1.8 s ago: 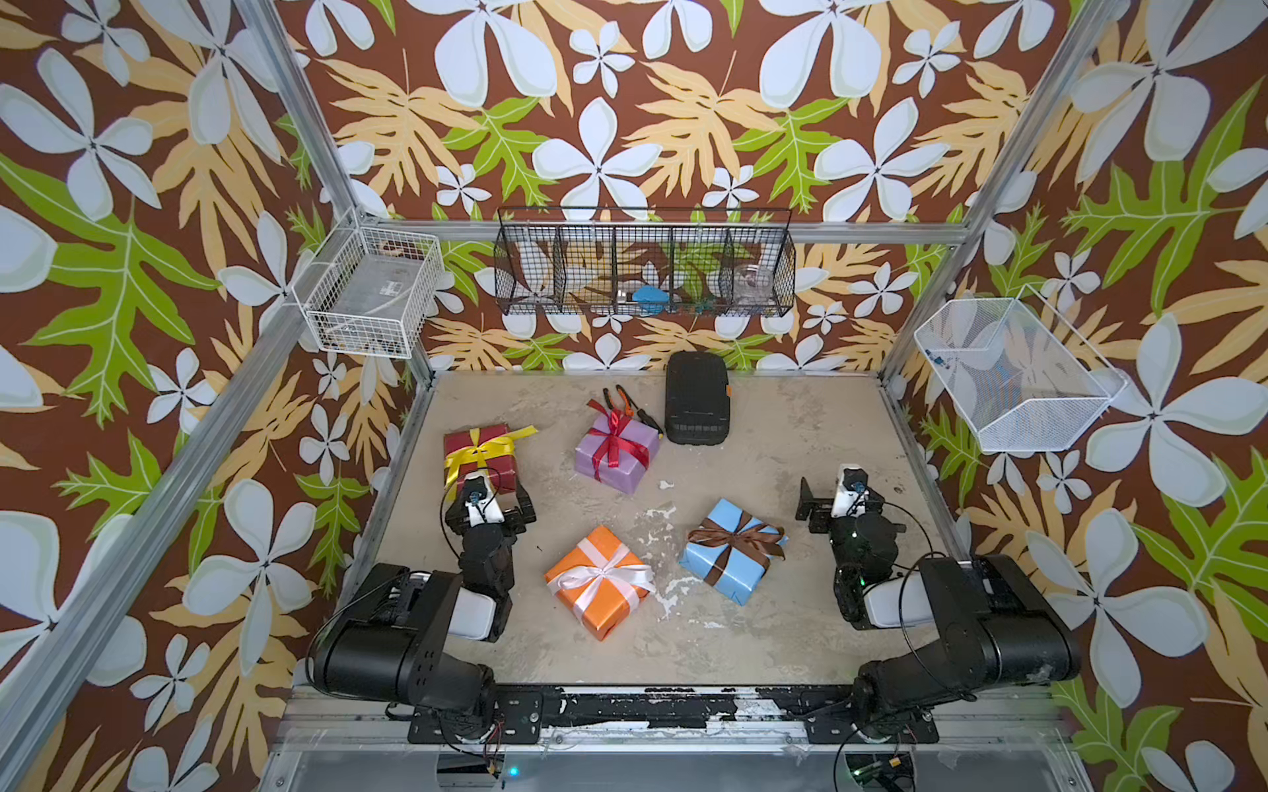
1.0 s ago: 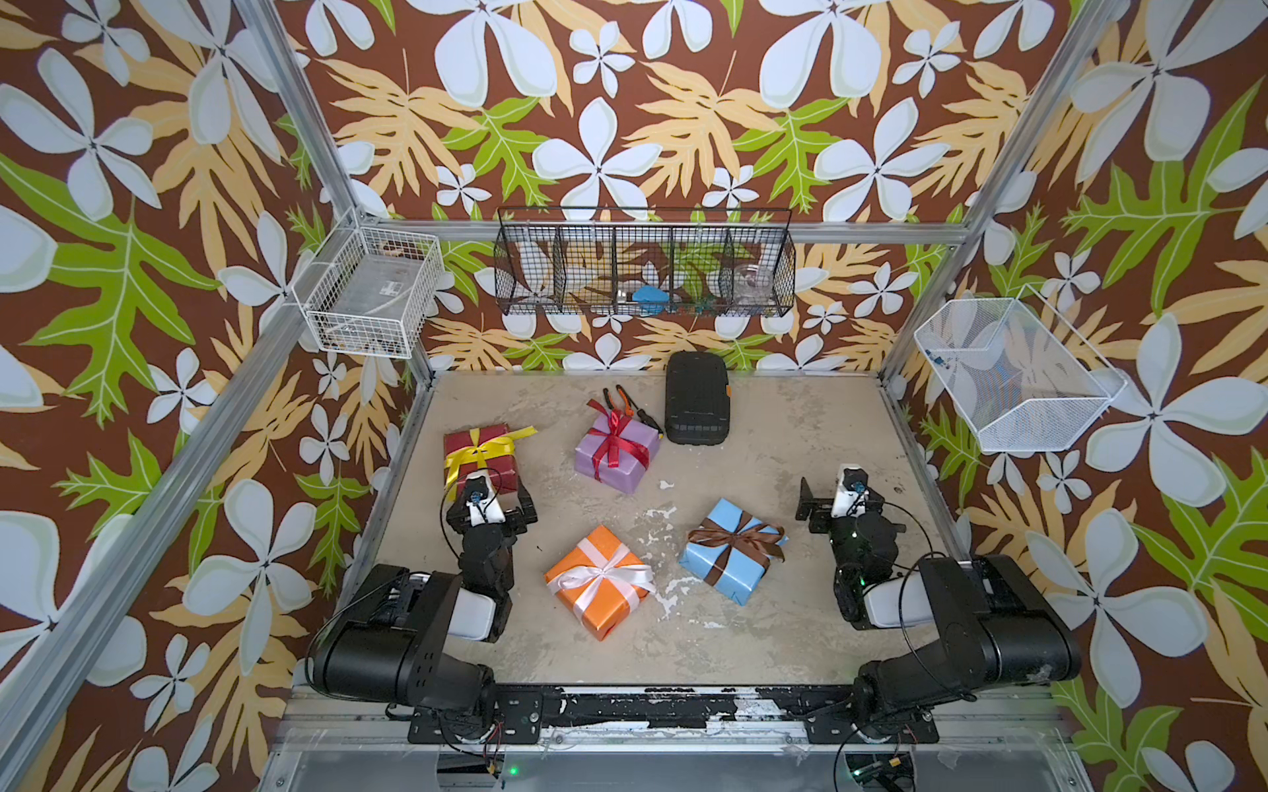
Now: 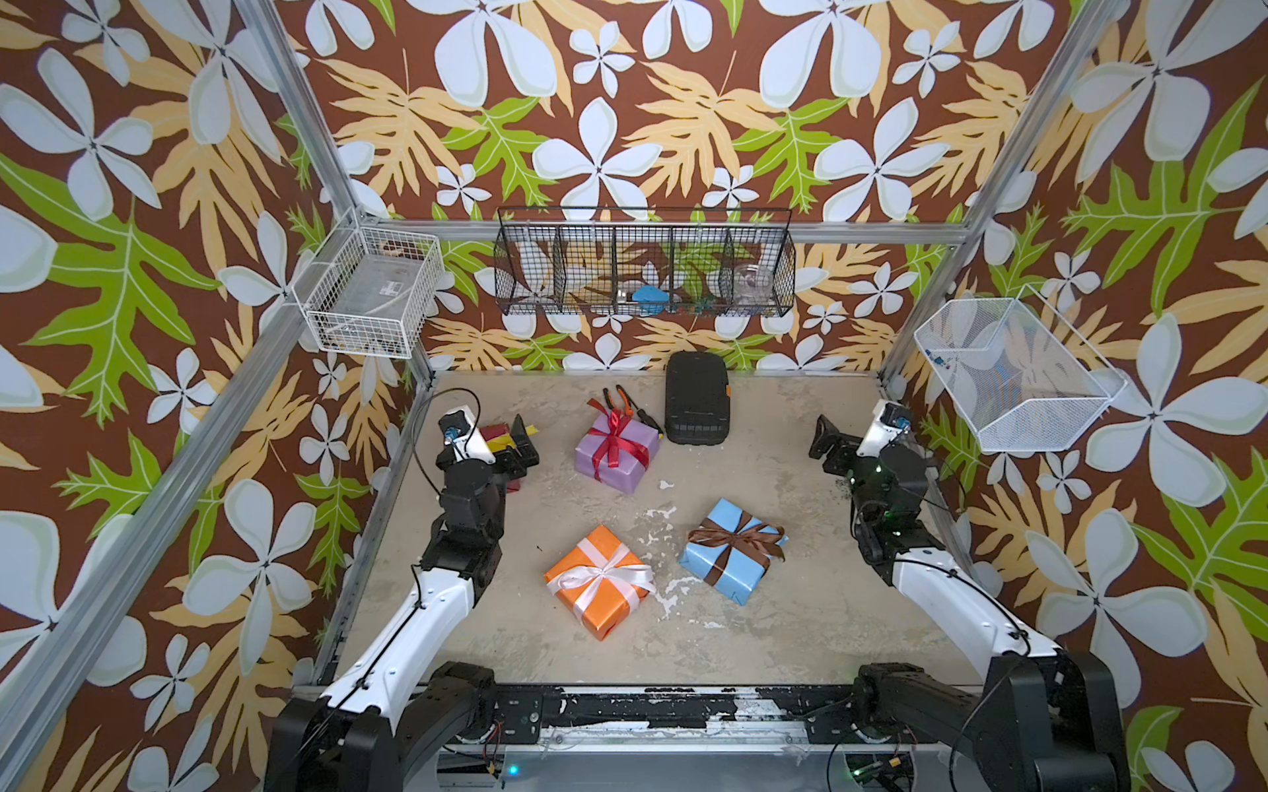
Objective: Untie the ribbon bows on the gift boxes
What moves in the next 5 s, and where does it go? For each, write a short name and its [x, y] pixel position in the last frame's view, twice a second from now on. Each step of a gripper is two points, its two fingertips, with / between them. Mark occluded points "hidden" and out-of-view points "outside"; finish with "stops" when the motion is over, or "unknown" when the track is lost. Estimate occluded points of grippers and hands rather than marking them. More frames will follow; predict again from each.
orange gift box: [600, 582] [600, 582] [617, 582] [639, 581] [647, 579] [649, 577] stops
white ribbon: [600, 576] [600, 576] [619, 575] [643, 573] [651, 572] stops
blue gift box with brown ribbon: [731, 550] [731, 550] [732, 549] [752, 528] [769, 509] [776, 499] stops
robot's left gripper: [466, 433]/[519, 418] [532, 533]/[574, 516] [557, 581]/[599, 563] [600, 566]/[639, 550] [595, 527]/[637, 513] [585, 571]/[619, 560] [608, 567]/[638, 551] [605, 555]/[636, 540] stops
robot's right gripper: [822, 418]/[869, 429] [705, 485]/[721, 480] [670, 589]/[675, 584] [704, 569]/[713, 565] [723, 521]/[740, 516] [710, 575]/[727, 565] [698, 579]/[713, 568] [695, 577]/[708, 567] [692, 585]/[703, 576] [691, 587]/[702, 578] [682, 598]/[692, 589]

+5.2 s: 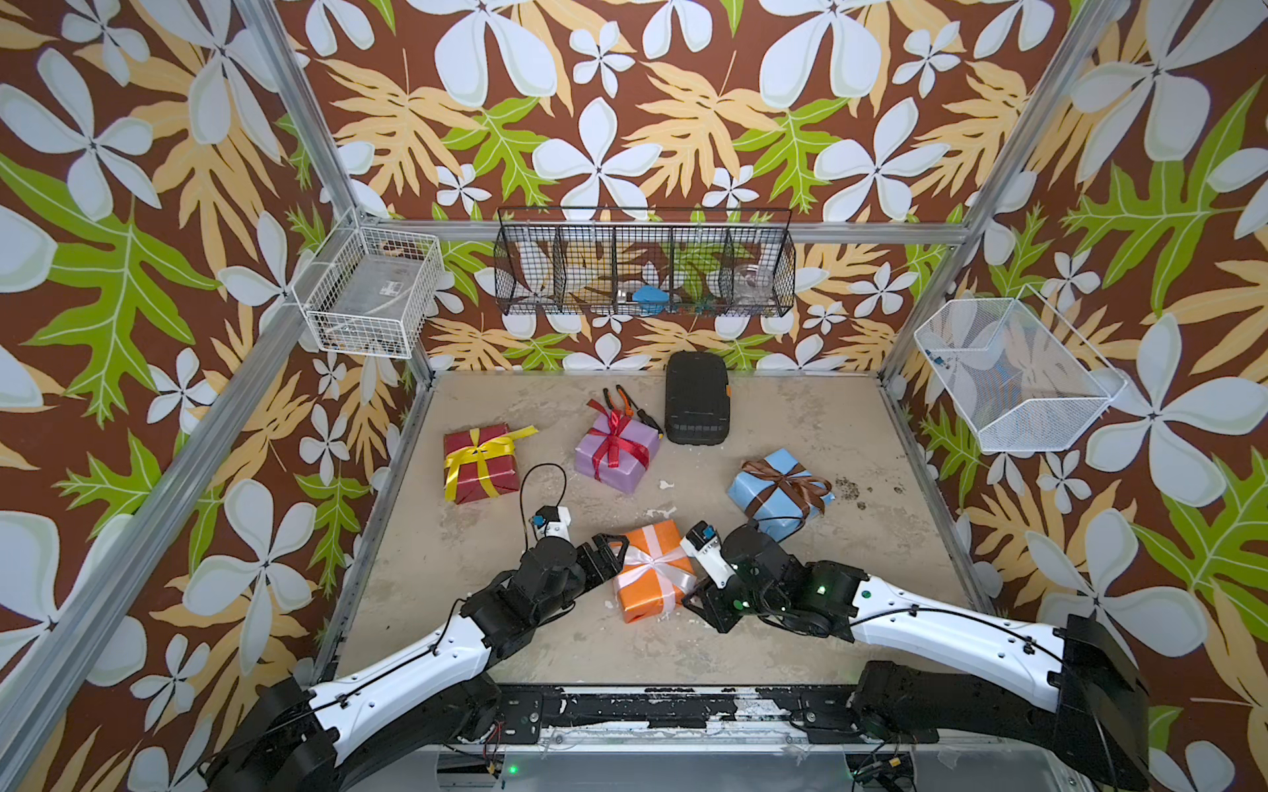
robot's left gripper: [597, 558]/[627, 540] [597, 558]/[627, 540] [595, 560]/[623, 542] [594, 562]/[622, 543] [594, 562]/[622, 543] [591, 557]/[620, 538] [584, 546]/[600, 535] [591, 552]/[603, 544] [600, 543]/[610, 537] [609, 541]/[611, 539] [599, 529]/[600, 528]
robot's right gripper: [683, 602]/[694, 593] [679, 618]/[692, 605] [671, 600]/[685, 588] [670, 581]/[683, 568] [673, 587]/[685, 573] [684, 568]/[685, 568] stops

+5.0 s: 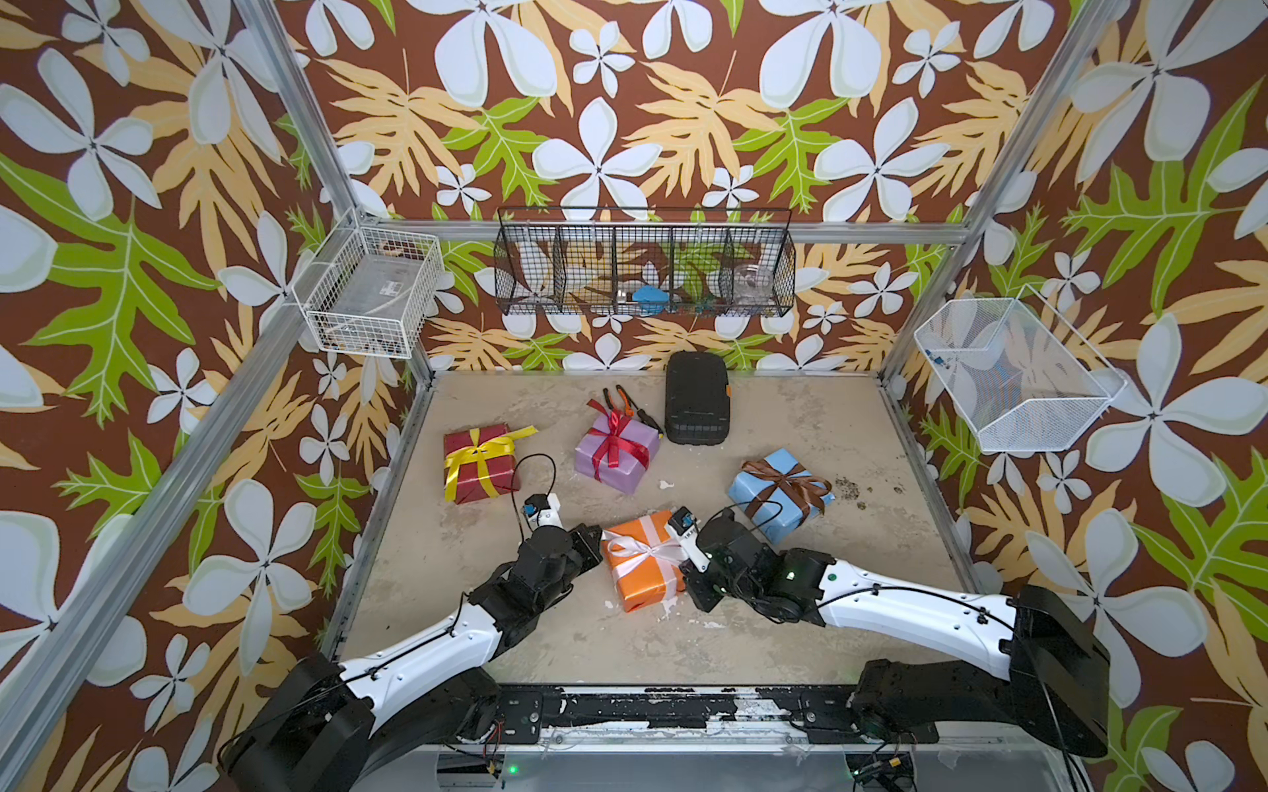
orange gift box: [646, 560] [654, 559] [666, 552] [673, 547] stops
robot's left gripper: [599, 529]/[600, 528] [587, 521]/[588, 520] [547, 522]/[548, 521] [511, 520]/[512, 519] [505, 524]/[506, 523] [513, 531]/[544, 503] [548, 547]/[580, 525] [546, 543]/[578, 522] [541, 541]/[574, 520] [501, 529]/[533, 497] [507, 533]/[538, 503]
robot's right gripper: [681, 569]/[682, 568] [701, 558]/[701, 557] [718, 536]/[719, 536] [760, 526]/[761, 526] [795, 519]/[795, 519] [747, 523]/[794, 518] [676, 548]/[688, 542] [656, 547]/[665, 543] [628, 528]/[632, 521] [570, 585]/[579, 570] [611, 552]/[642, 522]

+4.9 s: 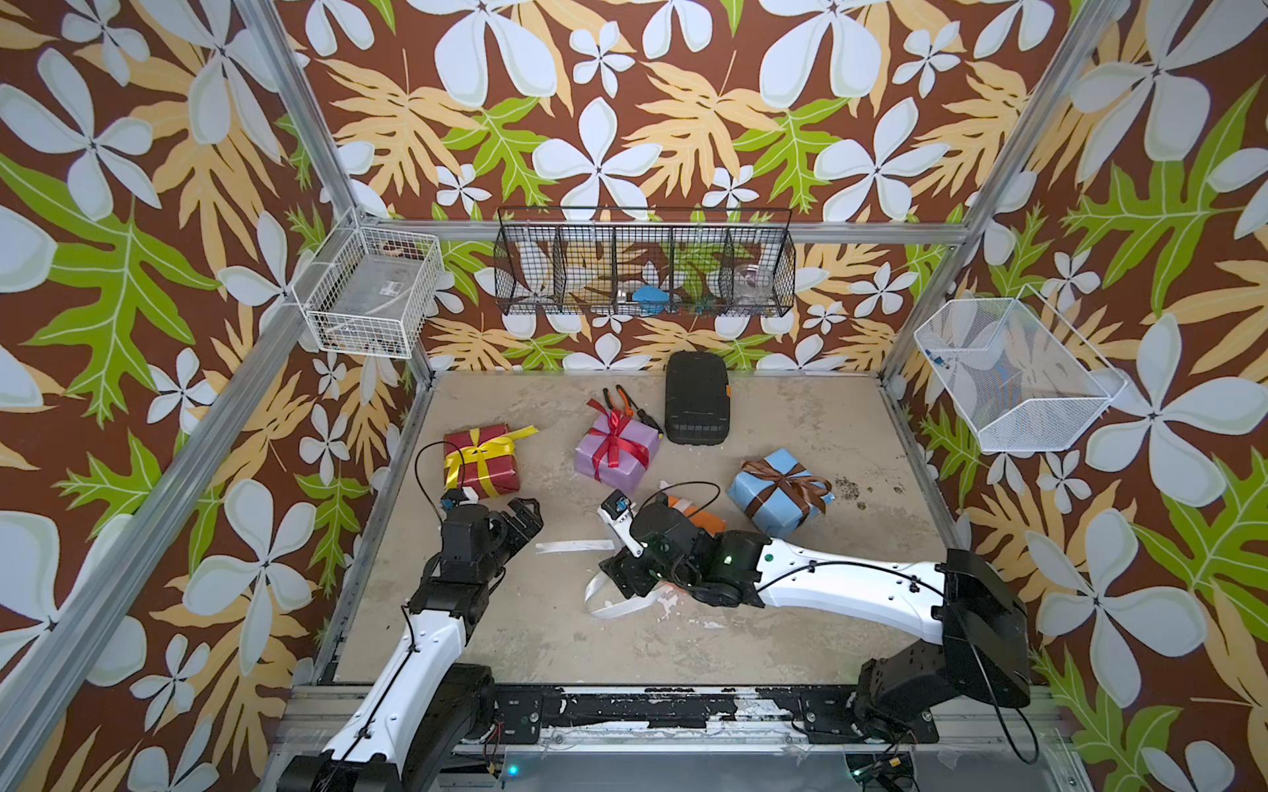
robot's left gripper: [504, 533]/[536, 502] [540, 532]/[571, 509] [557, 532]/[588, 514] [561, 534]/[592, 516] [603, 564]/[629, 548] [633, 556]/[658, 535] [635, 550]/[661, 529] [616, 540]/[646, 520] [620, 535]/[651, 516] [625, 518]/[658, 503] [630, 545]/[652, 538]
robot's right gripper: [602, 565]/[631, 535] [661, 512]/[682, 499] [638, 521]/[662, 508] [656, 463]/[685, 456] [673, 516]/[699, 505] [679, 527]/[706, 515] [685, 522]/[714, 510] [682, 550]/[705, 539] [679, 535]/[698, 527] [683, 524]/[703, 514] [686, 550]/[699, 544]

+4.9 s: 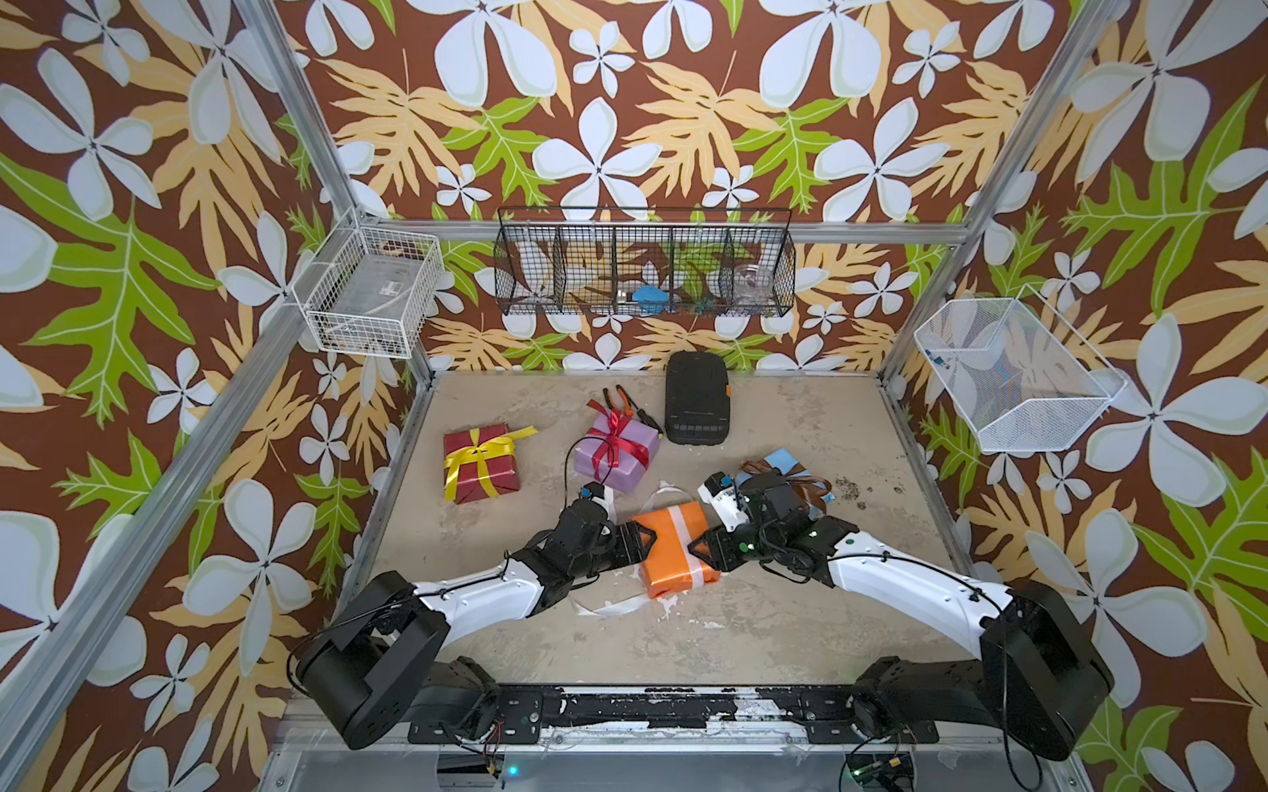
white ribbon: [642, 556] [642, 556] [642, 556] [642, 556] [642, 556] [642, 557] [645, 561] [648, 562] [659, 559] [663, 543] [668, 520]
robot's right gripper: [689, 550]/[703, 543] [677, 547]/[686, 542] [690, 544]/[705, 537] [676, 552]/[685, 548] [671, 546]/[678, 543] [667, 551]/[667, 551] [667, 543]/[667, 543] [667, 541]/[668, 541] [666, 511]/[666, 511] [670, 467]/[670, 467] [681, 415]/[682, 415]

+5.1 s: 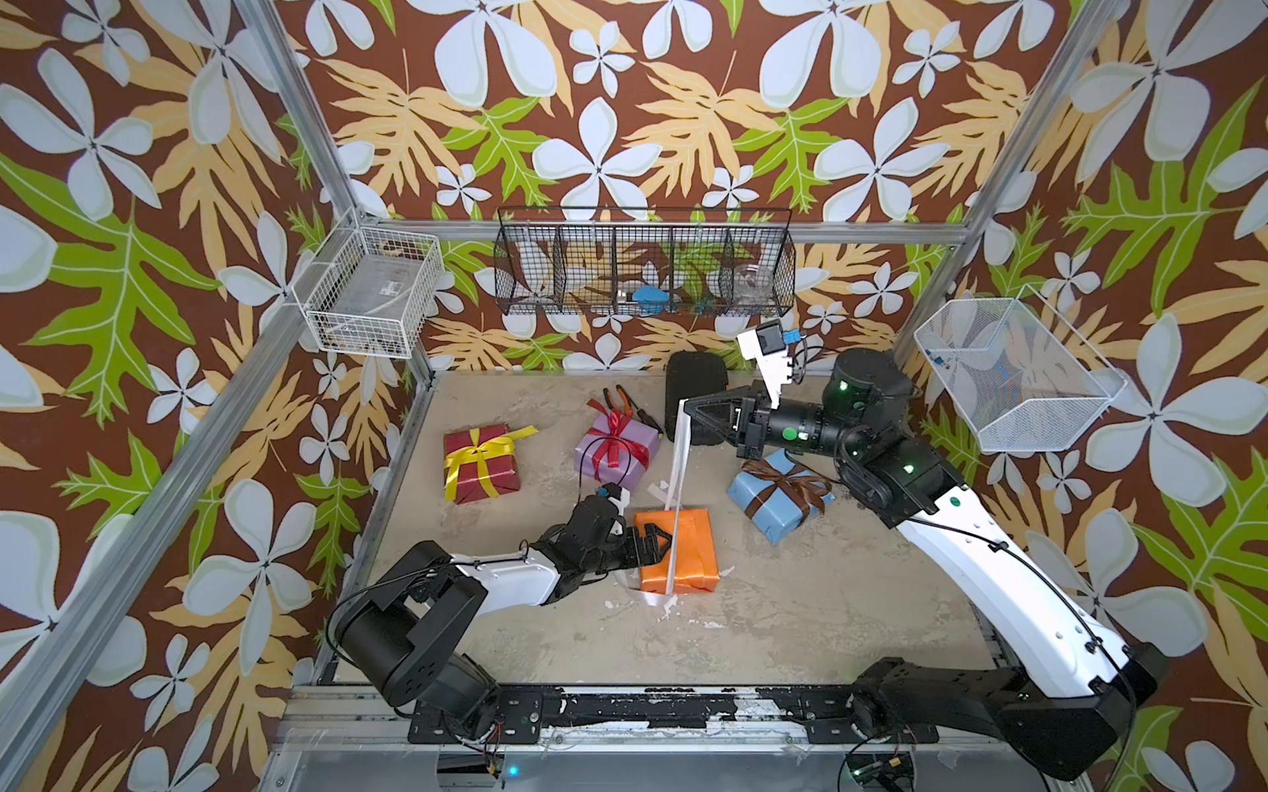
white ribbon: [670, 515] [664, 546] [673, 554] [678, 558] [684, 564] [691, 568] [685, 565] [668, 544] [675, 523] [682, 500] [709, 470]
robot's right gripper: [685, 406]/[685, 405] [732, 334]/[732, 334] [704, 432]/[705, 432] [690, 515]/[705, 509] [689, 526]/[710, 516] [703, 521]/[704, 521] [687, 522]/[687, 522] [660, 494]/[660, 494] [678, 440]/[678, 440] [691, 389]/[691, 389] [740, 320]/[740, 319]

